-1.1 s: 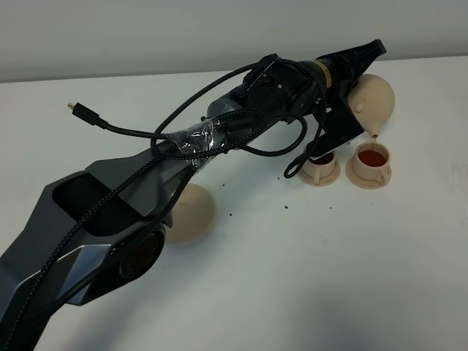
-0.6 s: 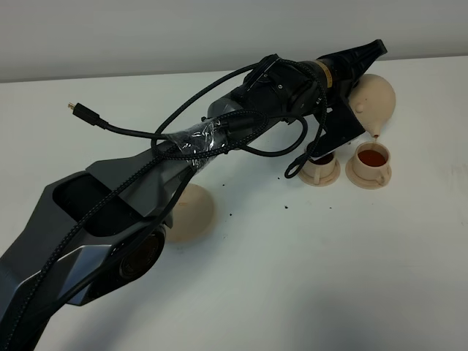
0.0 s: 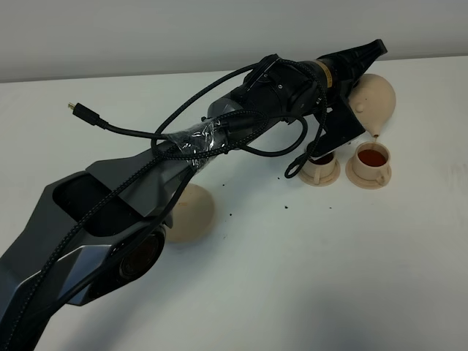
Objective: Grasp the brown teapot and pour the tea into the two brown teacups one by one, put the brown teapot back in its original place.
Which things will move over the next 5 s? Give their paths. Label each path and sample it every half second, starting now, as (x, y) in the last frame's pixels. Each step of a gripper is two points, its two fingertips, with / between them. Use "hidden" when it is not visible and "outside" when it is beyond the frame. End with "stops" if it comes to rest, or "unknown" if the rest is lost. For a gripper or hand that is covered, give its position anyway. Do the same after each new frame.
brown teapot: (371, 103) (372, 102) (372, 102) (375, 104) (372, 102) (355, 101) (333, 129) (334, 154) (359, 174) (356, 197) (331, 181)
black robot gripper: (358, 78)/(366, 72) (359, 77)/(366, 71) (359, 77)/(366, 71) (359, 80)/(365, 74) (349, 82)/(355, 75) (323, 91)/(328, 83) (300, 134)/(298, 125) (306, 168)/(300, 160) (328, 190)/(321, 183) (327, 212)/(319, 205) (300, 199)/(293, 191)

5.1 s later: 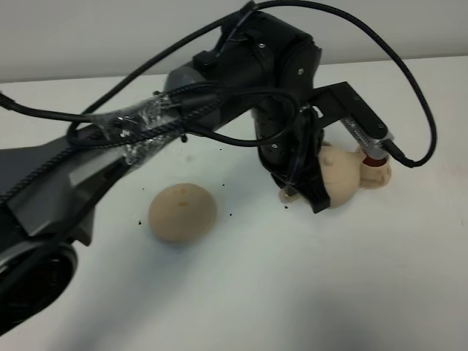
brown teapot: (326, 177) (220, 203) (174, 213) (174, 210) stops
black robot gripper: (295, 195)/(287, 188) (195, 229)/(187, 223) (153, 242)/(144, 238) (156, 238)/(147, 235) (159, 235)/(150, 232) (161, 235)/(148, 232) (121, 266)/(106, 261) (66, 330)/(48, 328) outside outside outside

